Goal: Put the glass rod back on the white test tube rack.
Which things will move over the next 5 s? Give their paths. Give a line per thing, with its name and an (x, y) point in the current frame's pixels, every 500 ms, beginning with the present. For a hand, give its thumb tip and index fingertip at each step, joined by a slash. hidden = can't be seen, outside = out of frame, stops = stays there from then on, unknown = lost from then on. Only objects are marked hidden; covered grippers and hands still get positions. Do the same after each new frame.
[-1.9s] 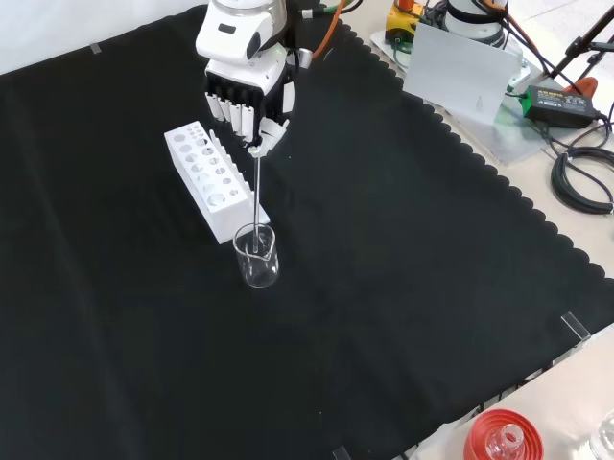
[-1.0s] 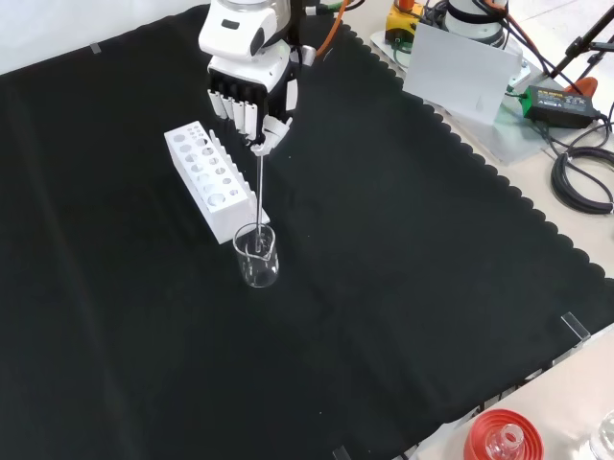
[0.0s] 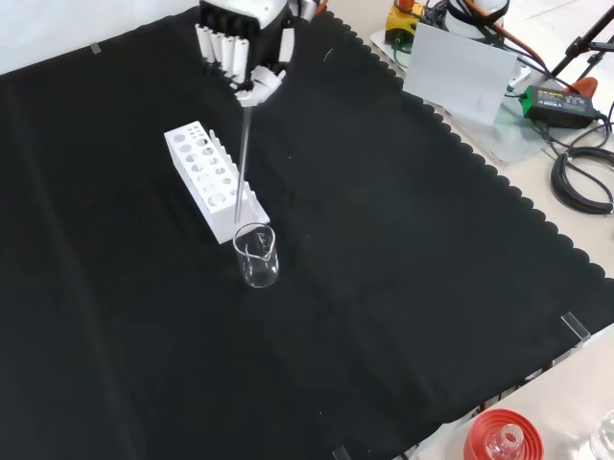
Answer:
glass rod: (244, 153) (234, 144) (224, 135) (213, 122) (199, 98) (189, 81) (186, 74) (185, 76) (185, 84) (184, 93) (185, 102)
five-fingered robot hand: (252, 101)/(243, 99) (242, 93)/(232, 92) (231, 86)/(221, 84) (219, 75)/(210, 73) (204, 49)/(195, 48) (194, 32)/(185, 31) (190, 26)/(181, 25) (188, 29)/(179, 28) (187, 38)/(178, 37) (186, 46)/(178, 46) (185, 57)/(177, 57)

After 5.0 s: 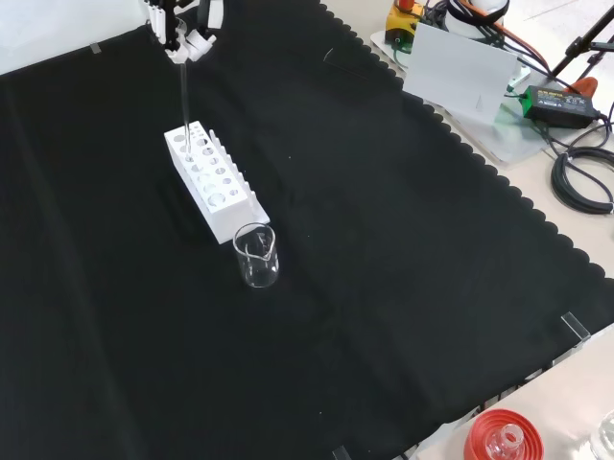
glass rod: (185, 102) (183, 102) (181, 103) (181, 114) (179, 118) (179, 121) (178, 123) (177, 125) stops
five-fingered robot hand: (185, 57)/(177, 57) (181, 54)/(172, 55) (178, 55)/(169, 57) (180, 71)/(171, 73) (176, 77)/(166, 79) (174, 82)/(164, 85) (173, 86)/(162, 89) (171, 89)/(159, 93) (169, 92)/(156, 96) (170, 90)/(148, 96) (175, 80)/(131, 93)

